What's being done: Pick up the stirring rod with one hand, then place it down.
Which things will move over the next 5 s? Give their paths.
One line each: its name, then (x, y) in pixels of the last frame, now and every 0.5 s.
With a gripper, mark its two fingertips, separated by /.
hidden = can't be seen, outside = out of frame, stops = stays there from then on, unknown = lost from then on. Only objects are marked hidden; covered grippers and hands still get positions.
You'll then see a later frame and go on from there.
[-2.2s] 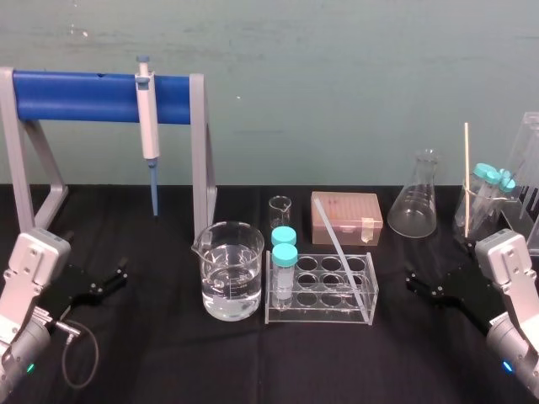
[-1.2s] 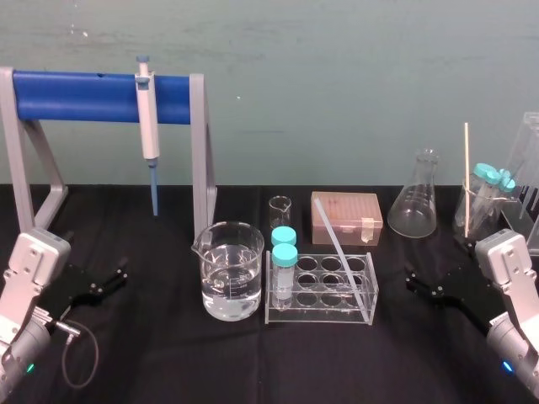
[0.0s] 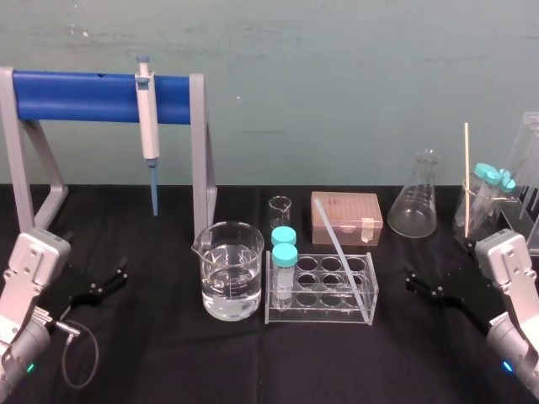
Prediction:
robot's right gripper: (404, 260)/(450, 237) (403, 256)/(448, 232) (382, 240)/(423, 208) (362, 232)/(398, 198) (343, 231)/(374, 197) (318, 230)/(344, 198) (301, 231)/(324, 204) (303, 232)/(327, 211) (304, 235)/(328, 215) (304, 235)/(327, 216) (309, 230)/(322, 220)

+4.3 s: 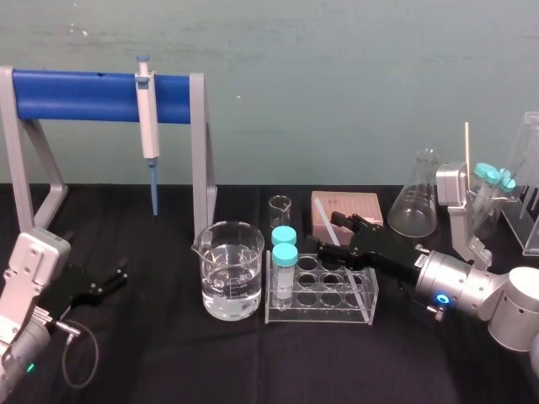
translucent white stirring rod: (342, 259) (342, 259) (342, 259) (342, 259) (339, 237) (348, 194) (373, 198) (380, 202) (386, 207) (392, 210) (392, 210)
robot's right gripper: (304, 236)/(328, 215) (306, 232)/(324, 218) (314, 228)/(320, 223) (317, 227)/(320, 225) (318, 202)/(320, 199) (329, 162)/(333, 158) (361, 166)/(365, 163) (383, 174)/(387, 172) stops

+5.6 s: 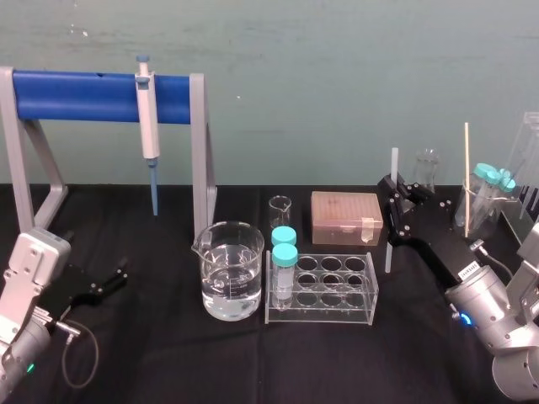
translucent white stirring rod: (392, 210) (392, 210) (392, 210) (390, 211) (381, 213) (373, 216) (364, 218) (356, 226) (353, 239) (354, 244) (353, 244)
robot's right gripper: (383, 175)/(387, 172) (383, 175)/(387, 172) (383, 175)/(387, 172) (383, 175)/(387, 172) (371, 177)/(375, 175) (366, 180)/(370, 178) (356, 180)/(359, 178) (348, 187)/(351, 185) (343, 203)/(346, 202) (341, 209)/(344, 207) (341, 208)/(344, 206)

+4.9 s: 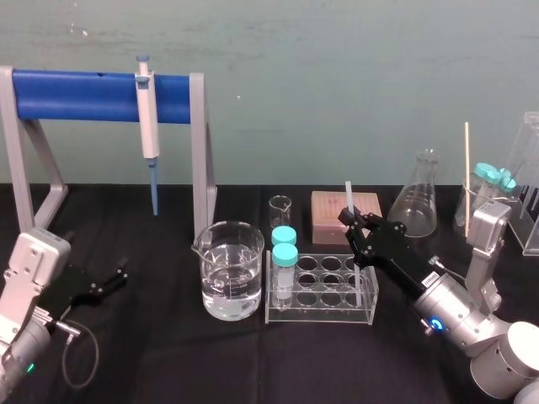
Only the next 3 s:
translucent white stirring rod: (354, 244) (348, 250) (344, 259) stops
robot's right gripper: (341, 208)/(344, 206) (335, 209)/(347, 202) (326, 213)/(354, 197) (340, 188)/(379, 168) (406, 199)/(453, 189) (415, 224)/(462, 216) (415, 223)/(462, 215)

